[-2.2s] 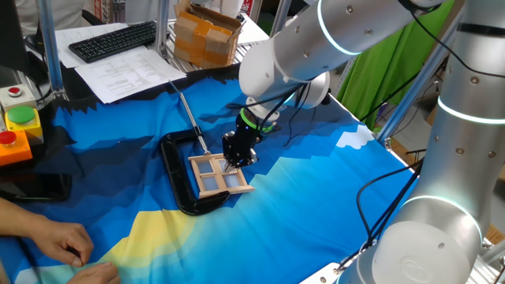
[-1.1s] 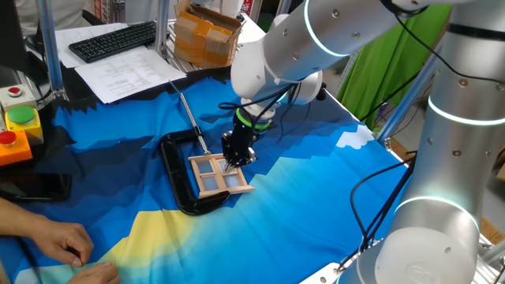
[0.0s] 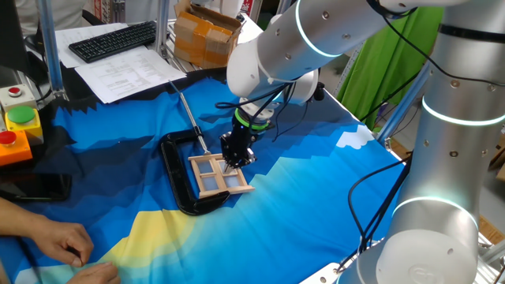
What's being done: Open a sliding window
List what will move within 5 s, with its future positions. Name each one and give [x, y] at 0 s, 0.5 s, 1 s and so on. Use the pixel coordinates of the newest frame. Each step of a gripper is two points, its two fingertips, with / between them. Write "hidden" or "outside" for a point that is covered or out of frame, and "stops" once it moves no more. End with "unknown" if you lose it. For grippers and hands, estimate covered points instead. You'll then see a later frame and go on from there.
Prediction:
wood-framed sliding window pane: [226, 166] [227, 167] [227, 168] [227, 168] [228, 170] [229, 172] [230, 174] [230, 176] stops
gripper: [227, 171]/[227, 171] [227, 171]/[227, 171] [227, 172]/[227, 172] [227, 172]/[227, 172] [228, 174]/[228, 174] [228, 176]/[228, 176] [229, 179]/[229, 179] [230, 181]/[230, 181] stops

